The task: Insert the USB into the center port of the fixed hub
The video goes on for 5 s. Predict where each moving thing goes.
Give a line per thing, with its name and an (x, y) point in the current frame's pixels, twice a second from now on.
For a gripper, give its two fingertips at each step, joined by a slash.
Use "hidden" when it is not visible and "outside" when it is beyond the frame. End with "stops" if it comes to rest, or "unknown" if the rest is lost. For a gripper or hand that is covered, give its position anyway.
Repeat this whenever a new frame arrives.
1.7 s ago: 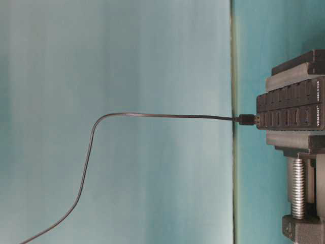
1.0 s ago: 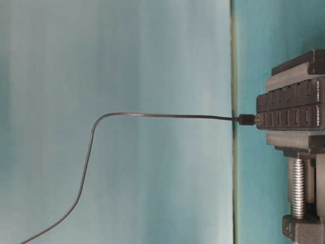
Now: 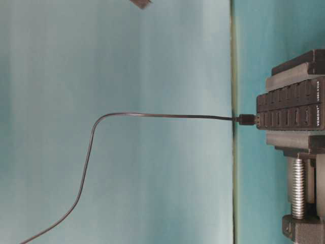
black USB plug with cable: (248, 120) (248, 120) (248, 120) (248, 120) (248, 120) (248, 120) (248, 120) (248, 120) (248, 120) (243, 119) (230, 117)
robot's right gripper: (146, 3)/(146, 3) (185, 35)/(185, 35) (210, 65)/(209, 65) (220, 81)/(220, 81) (218, 101)/(203, 101) (236, 115)/(216, 112) (246, 130)/(225, 124) (247, 130)/(230, 126) (241, 128)/(238, 127) (241, 126)/(239, 126) (219, 126)/(217, 125)

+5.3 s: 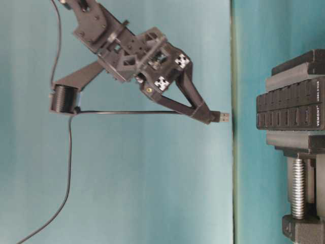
black USB plug with cable: (215, 116) (218, 114) (222, 118) (225, 119) (237, 118) (246, 119) (254, 119) (262, 118) stops
robot's right gripper: (205, 124)/(203, 123) (208, 122)/(206, 121) (212, 125)/(210, 125) (215, 127)/(213, 127) (229, 127)/(227, 126) (240, 127)/(238, 126) (244, 131)/(243, 130) (254, 126)/(252, 126) (257, 126)/(255, 126) (259, 120)/(257, 120) (255, 131)/(253, 131)

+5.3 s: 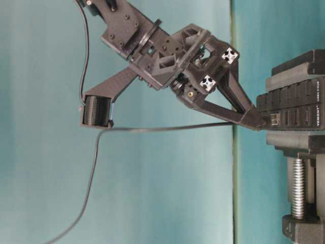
robot's right gripper: (258, 129)/(256, 128) (262, 126)/(260, 126) (263, 126)/(261, 125) (273, 120)/(271, 120) (277, 117)/(274, 117) (276, 119)/(273, 119) (285, 118)/(269, 116) (287, 119)/(263, 116) (283, 120)/(259, 117) (256, 120)/(236, 117) (237, 105)/(220, 104)

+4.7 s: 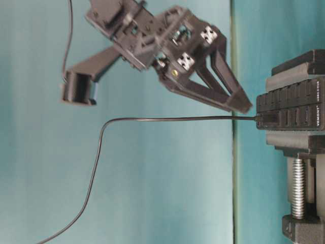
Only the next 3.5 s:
robot's right gripper: (248, 113)/(229, 111) (230, 99)/(213, 100) (214, 82)/(200, 86) (211, 68)/(197, 73) (210, 63)/(197, 70) (212, 62)/(199, 69) (214, 61)/(200, 68) (212, 63)/(198, 69)

